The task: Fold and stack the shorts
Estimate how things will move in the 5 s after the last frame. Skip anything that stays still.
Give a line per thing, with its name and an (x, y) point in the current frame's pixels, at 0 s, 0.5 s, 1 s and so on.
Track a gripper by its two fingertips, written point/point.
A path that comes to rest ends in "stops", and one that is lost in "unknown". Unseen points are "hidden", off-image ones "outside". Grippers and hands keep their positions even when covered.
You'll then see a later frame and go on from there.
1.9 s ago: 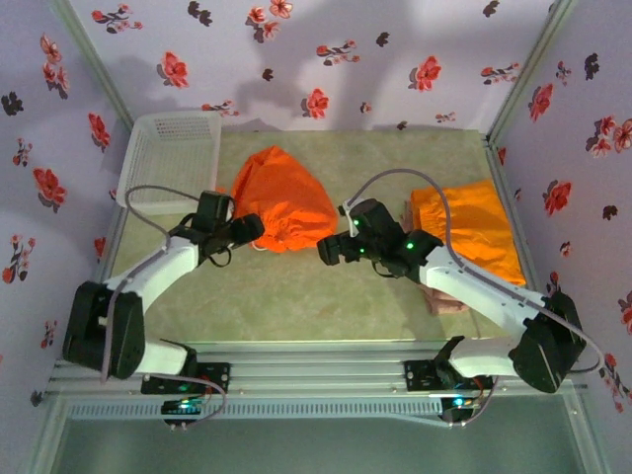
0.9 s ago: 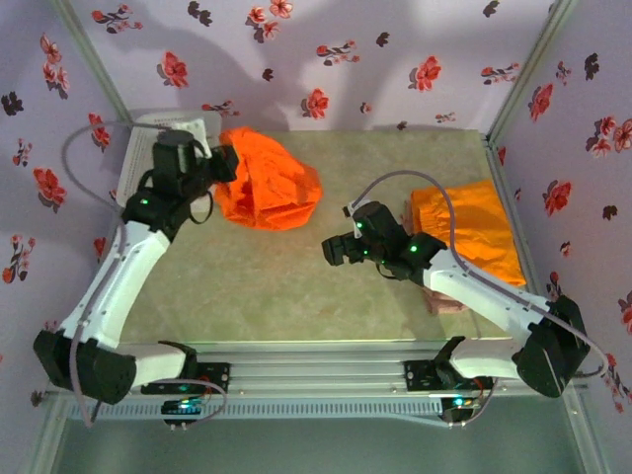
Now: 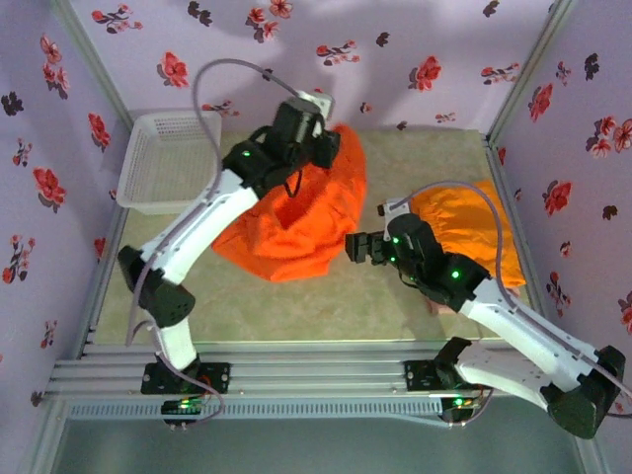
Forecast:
red-orange shorts: (296, 212) (305, 224) (308, 229) (308, 229) (308, 229) (307, 228) (296, 209) (276, 178) (307, 204) (331, 224) (331, 222)
robot's left gripper: (319, 133)/(331, 135) (304, 182)/(335, 192) (295, 227)/(315, 232) (305, 232)/(319, 235) (313, 228)/(316, 229) (313, 228)/(313, 228) (284, 178)/(284, 178) (293, 156)/(293, 156) (393, 223)/(393, 223) (415, 238)/(425, 248) (343, 177)/(375, 200)
robot's right gripper: (352, 235)/(388, 228) (385, 247)/(421, 253) (370, 206)/(403, 217) (362, 181)/(391, 192) (364, 183)/(389, 194) (372, 188)/(374, 190) (355, 137)/(356, 139) (317, 53)/(318, 54) (375, 112)/(376, 113) (391, 141)/(394, 142) (392, 118)/(413, 130)

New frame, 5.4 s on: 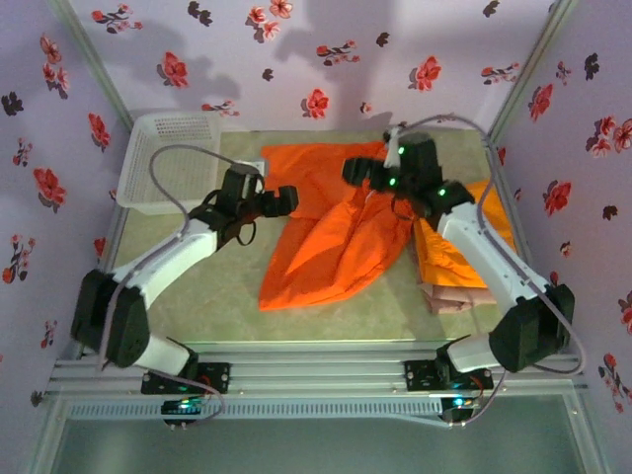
red-orange shorts: (331, 222) (331, 222) (328, 220) (325, 218) (324, 219) (324, 219) (324, 219) (324, 219) (316, 214) (305, 216) (304, 218)
robot's left gripper: (262, 196)/(293, 193) (268, 208)/(292, 203) (284, 196)/(284, 196) (257, 118)/(287, 119) (239, 186)/(273, 184) (238, 268)/(261, 258) (241, 302)/(256, 288) (252, 296)/(252, 295) (216, 254)/(216, 254) (194, 276)/(212, 265) (194, 306)/(218, 283)
robot's right gripper: (349, 166)/(379, 171) (351, 236)/(383, 233) (360, 250)/(391, 250) (358, 252)/(390, 251) (348, 259)/(380, 257) (354, 243)/(387, 244) (356, 242)/(389, 244) (357, 241)/(391, 244) (359, 242)/(392, 245) (371, 242)/(399, 250) (372, 231)/(392, 240)

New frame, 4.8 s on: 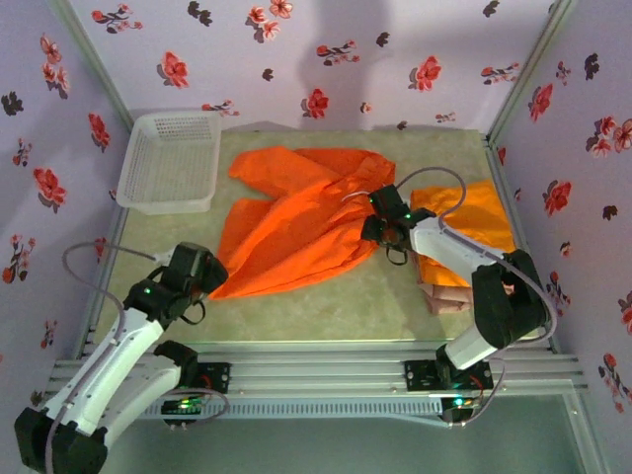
red-orange shorts: (304, 218) (304, 218) (304, 218) (304, 217) (299, 207) (277, 159) (266, 96) (279, 180) (298, 213) (293, 203) (301, 193)
robot's left gripper: (192, 287)/(216, 269) (197, 305)/(214, 283) (209, 304)/(221, 286) (217, 288)/(221, 282) (207, 256)/(207, 256) (181, 127)/(181, 127) (104, 15)/(104, 15) (184, 185)/(184, 185) (196, 234)/(196, 234) (211, 158)/(211, 158) (234, 124)/(234, 124)
robot's right gripper: (371, 232)/(392, 238) (374, 232)/(391, 244) (374, 234)/(389, 246) (380, 237)/(383, 240) (380, 222)/(382, 223) (378, 108)/(380, 109) (383, 14)/(384, 15) (390, 150)/(391, 151) (408, 226)/(409, 226) (409, 214)/(411, 214) (409, 199)/(410, 200)

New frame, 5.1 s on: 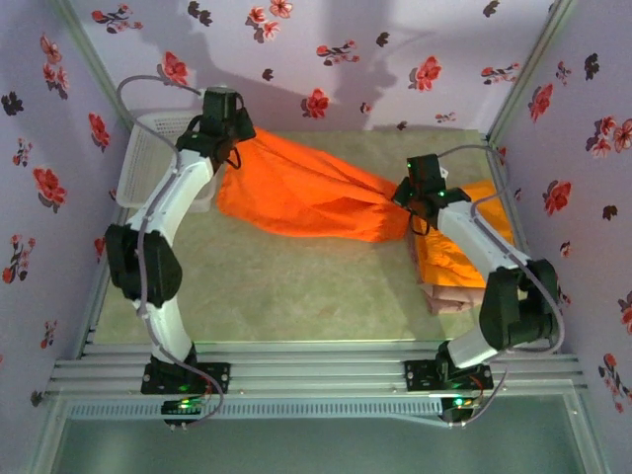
red-orange shorts: (303, 191) (309, 195) (309, 195) (309, 197) (304, 209) (297, 235) stops
robot's left gripper: (237, 122)/(237, 122) (236, 117)/(258, 109) (248, 160)/(278, 148) (260, 206)/(287, 194) (253, 232)/(280, 219) (230, 265)/(258, 249) (233, 251)/(259, 237) (221, 267)/(247, 251) (219, 275)/(245, 258) (220, 274)/(245, 256) (223, 270)/(247, 252)
robot's right gripper: (408, 196)/(409, 197) (399, 171)/(418, 187) (353, 184)/(380, 202) (348, 217)/(375, 231) (348, 224)/(377, 237) (339, 256)/(370, 263) (305, 213)/(336, 215) (295, 205)/(313, 195) (298, 206)/(310, 197) (306, 198)/(306, 197) (307, 185)/(309, 184)

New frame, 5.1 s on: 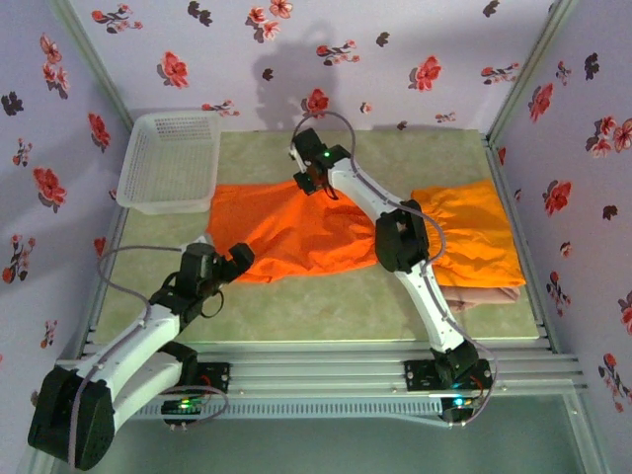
red-orange shorts: (299, 232) (299, 232) (299, 233) (298, 233) (293, 251) (292, 264) (292, 264) (292, 262) stops
robot's left gripper: (223, 268)/(247, 250) (218, 235)/(242, 218) (234, 240)/(258, 224) (227, 246)/(250, 230) (215, 272)/(237, 253) (208, 239)/(234, 221) (234, 236)/(258, 221) (231, 240)/(255, 226) (224, 231)/(248, 216) (244, 254)/(269, 239) (246, 250)/(270, 235)
robot's right gripper: (308, 185)/(314, 181) (305, 187)/(330, 178) (319, 212)/(349, 209) (333, 242)/(362, 243) (332, 262)/(360, 265) (328, 245)/(358, 248) (332, 232)/(362, 238) (335, 229)/(365, 236) (335, 227)/(364, 234) (312, 242)/(342, 245) (323, 277)/(354, 282)

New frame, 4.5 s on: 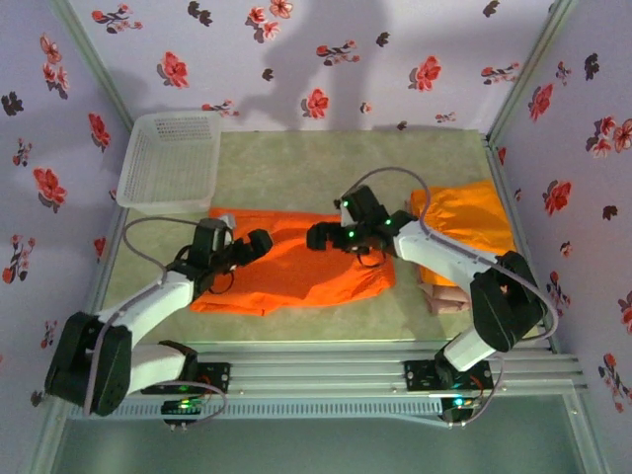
red-orange shorts: (291, 261) (291, 258) (291, 256) (291, 256) (291, 256) (291, 256) (291, 255) (292, 253) (292, 252) (311, 247) (335, 242)
robot's left gripper: (244, 254)/(269, 239) (247, 250)/(270, 235) (234, 242)/(257, 226) (246, 235)/(269, 223) (281, 279)/(304, 265) (277, 292)/(300, 278) (278, 289)/(301, 276) (279, 287)/(302, 274) (264, 273)/(287, 260) (243, 264)/(267, 251) (241, 264)/(266, 252)
robot's right gripper: (313, 241)/(342, 244) (323, 277)/(354, 282) (324, 278)/(355, 283) (322, 264)/(352, 269) (349, 248)/(379, 255) (362, 251)/(393, 260) (369, 264)/(393, 270) (378, 267)/(384, 269) (379, 260)/(383, 260) (392, 224)/(396, 224) (420, 202)/(423, 200)

